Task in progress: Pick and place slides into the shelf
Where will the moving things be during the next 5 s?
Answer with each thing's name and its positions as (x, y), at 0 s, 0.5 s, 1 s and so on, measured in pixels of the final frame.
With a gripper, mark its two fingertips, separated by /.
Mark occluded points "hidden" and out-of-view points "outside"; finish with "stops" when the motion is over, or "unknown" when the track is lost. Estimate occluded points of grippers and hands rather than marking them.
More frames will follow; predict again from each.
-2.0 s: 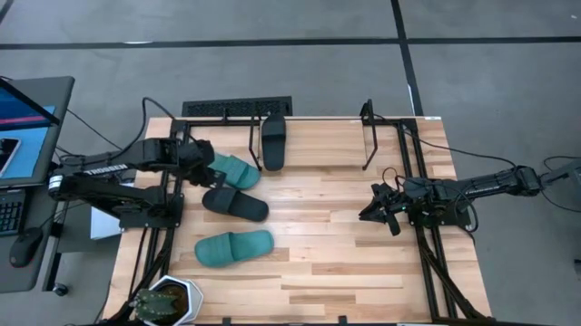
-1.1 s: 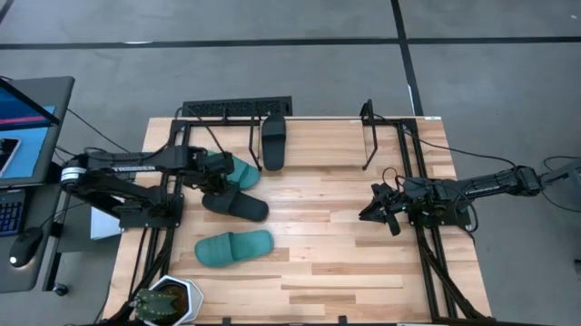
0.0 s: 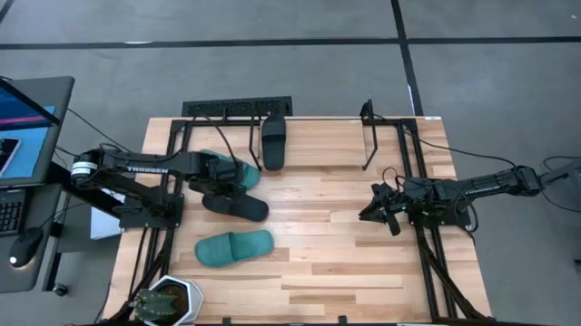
robot's left gripper: (224, 194)/(233, 197) (231, 198)/(240, 201) (232, 203)/(240, 206) (232, 204)/(237, 207) (235, 200)/(238, 202) (237, 200)/(240, 202) (242, 201)/(246, 202) (242, 200)/(246, 202) (246, 190)/(249, 192) (241, 198)/(245, 201) (237, 195)/(241, 197)

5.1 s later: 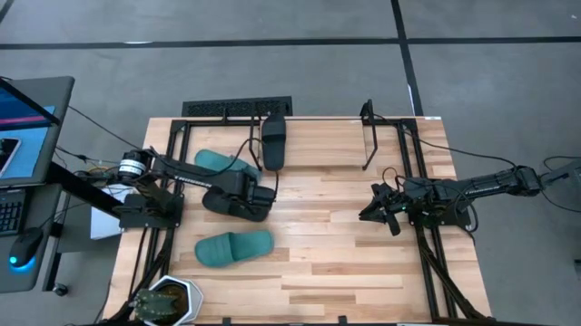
robot's left gripper: (235, 196)/(239, 199) (232, 198)/(236, 200) (230, 200)/(234, 202) (230, 201)/(234, 203) (227, 201)/(231, 203) (226, 200)/(227, 200) (228, 200)/(228, 200) (246, 195)/(246, 195) (257, 193)/(257, 193) (235, 192)/(235, 192) (222, 211)/(222, 211)

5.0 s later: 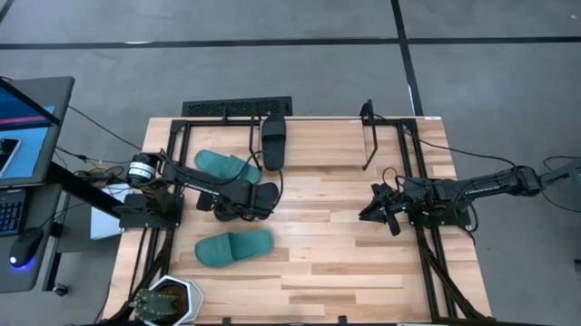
black slide sandal: (246, 201) (252, 199) (260, 197) (258, 196) (260, 196) (276, 208) (282, 212) stops
robot's left gripper: (222, 211)/(222, 211) (240, 208)/(240, 208) (253, 198)/(253, 198) (266, 189)/(266, 189) (270, 192)/(270, 192) (270, 217)/(270, 217) (264, 213)/(264, 213) (258, 185)/(258, 185) (254, 167)/(254, 167) (241, 138)/(241, 138) (220, 155)/(220, 155)

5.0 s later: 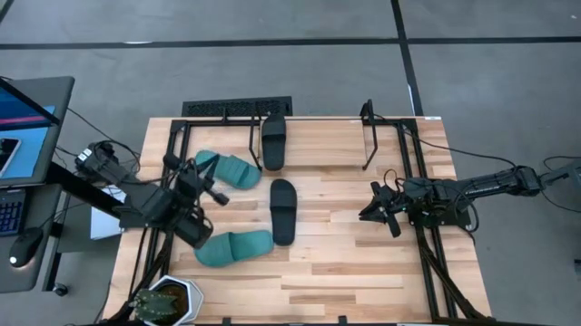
robot's left gripper: (220, 155)/(220, 155) (239, 181)/(239, 181) (258, 230)/(258, 230) (259, 197)/(259, 197) (262, 182)/(262, 182) (260, 188)/(260, 188) (276, 170)/(276, 170) (286, 207)/(286, 207) (282, 223)/(282, 223) (288, 225)/(288, 229) (290, 233)/(290, 245)
robot's right gripper: (359, 219)/(358, 216) (359, 219)/(358, 216) (376, 243)/(373, 240) (396, 255)/(393, 252) (398, 248)/(395, 245) (389, 248)/(386, 244) (387, 247)/(384, 243) (382, 246)/(379, 242) stops

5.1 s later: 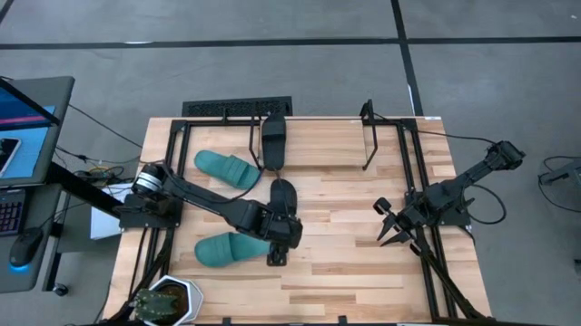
black slide sandal: (283, 212) (283, 212) (283, 212) (284, 213) (285, 215) (286, 217) (289, 219) (294, 216) (300, 201) (304, 173) (302, 147)
robot's left gripper: (289, 232)/(289, 244) (288, 233)/(287, 245) (288, 242)/(287, 253) (286, 235)/(286, 247) (285, 236)/(285, 238) (290, 245)/(290, 245) (295, 246)/(295, 246) (299, 233)/(299, 233) (303, 220)/(303, 220) (305, 195)/(305, 195) (306, 169)/(306, 169)

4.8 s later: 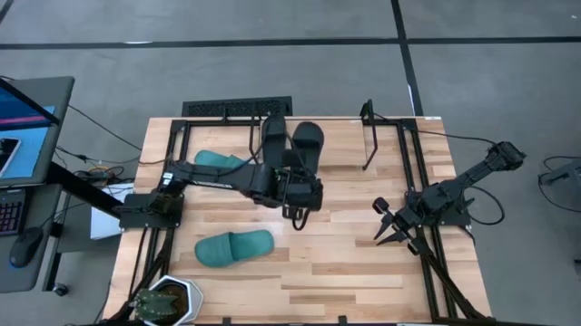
black slide sandal: (304, 154) (300, 138) (296, 131) (292, 129) (295, 135) (298, 139) (302, 137) (297, 143) stops
robot's left gripper: (305, 178)/(305, 178) (308, 155)/(308, 155) (306, 145)/(306, 145) (298, 150)/(298, 150) (303, 154)/(303, 154) (302, 159)/(302, 159) (306, 158)/(306, 158) (301, 162)/(301, 162) (300, 164)/(300, 164) (296, 165)/(296, 166) (297, 170)/(297, 172)

